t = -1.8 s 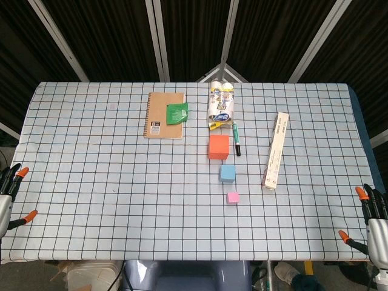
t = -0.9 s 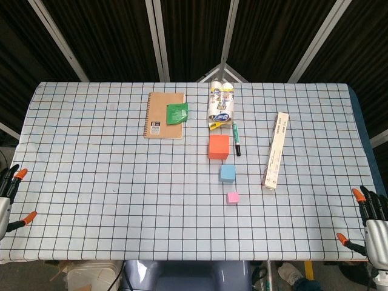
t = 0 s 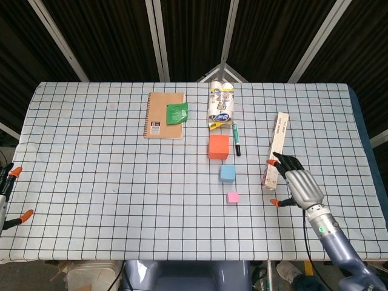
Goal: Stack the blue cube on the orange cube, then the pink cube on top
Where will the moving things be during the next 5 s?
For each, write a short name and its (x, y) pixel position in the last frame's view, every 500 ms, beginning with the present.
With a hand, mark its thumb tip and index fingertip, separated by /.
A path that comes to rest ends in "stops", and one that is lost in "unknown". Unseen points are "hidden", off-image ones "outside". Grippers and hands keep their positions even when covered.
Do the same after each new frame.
blue cube: (228, 173) (228, 173) (228, 173) (228, 173) (228, 173) (228, 173) (227, 172) (231, 169) (234, 160) (227, 149) (213, 143)
left robot hand: (32, 210)/(21, 167) (32, 209)/(21, 166) (30, 208)/(19, 165) (28, 206)/(15, 163) (25, 205)/(11, 162) (24, 205)/(10, 162) (24, 204)/(10, 161) (25, 205)/(10, 162) (24, 206)/(10, 162) (24, 204)/(9, 161) (25, 202)/(11, 160)
right robot hand: (271, 200)/(267, 161) (252, 194)/(246, 159) (241, 191)/(237, 158) (233, 188)/(229, 158) (233, 187)/(229, 161) (232, 184)/(229, 162) (230, 180)/(228, 163) (234, 177)/(232, 160) (238, 169)/(236, 151) (230, 158)/(228, 140) (217, 150)/(215, 133)

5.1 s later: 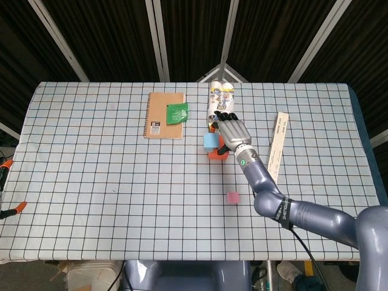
blue cube: (211, 142) (212, 140) (220, 142) stops
right robot hand: (215, 149)/(213, 132) (216, 147)/(212, 130) (224, 149)/(222, 132) (224, 147)/(222, 131) stops

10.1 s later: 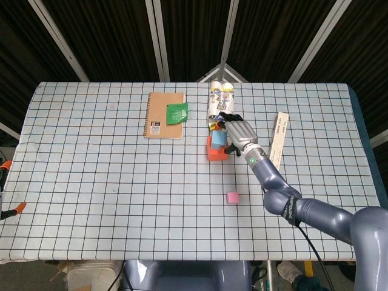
left robot hand: (25, 203)/(11, 161) (26, 203)/(12, 161) (27, 203)/(13, 161) (27, 203)/(14, 162) (29, 203)/(16, 162) (31, 204)/(20, 162) stops
right robot hand: (221, 147)/(216, 129) (222, 149)/(218, 130) (226, 152)/(217, 124) (239, 155)/(233, 124) (256, 173)/(251, 143) (252, 194)/(246, 168) (241, 204)/(237, 181) (239, 206)/(235, 186) (236, 207)/(232, 188) (235, 206)/(232, 190) (233, 206)/(229, 193)

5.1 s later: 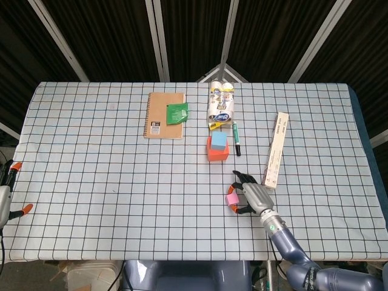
pink cube: (232, 199) (234, 193) (240, 182) (257, 153) (236, 137) (227, 131) (220, 134) (216, 135) (218, 136) stops
left robot hand: (32, 204)/(21, 162) (31, 205)/(20, 162) (31, 205)/(19, 162) (31, 205)/(19, 163) (29, 204)/(17, 162) (28, 204)/(15, 162) stops
right robot hand: (232, 206)/(229, 193) (233, 199)/(231, 188) (239, 189)/(236, 177) (255, 159)/(254, 147) (233, 144)/(233, 131) (225, 138)/(224, 124) (218, 140)/(219, 127) (213, 140)/(214, 127) (216, 141)/(217, 129) stops

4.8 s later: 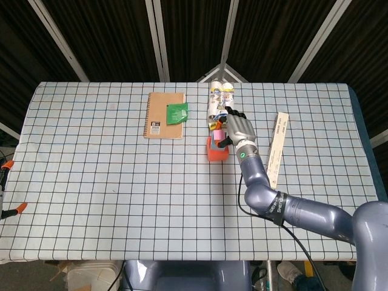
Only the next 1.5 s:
right robot hand: (216, 141)/(217, 129) (217, 141)/(217, 126) (220, 146)/(220, 120) (233, 158)/(233, 122)

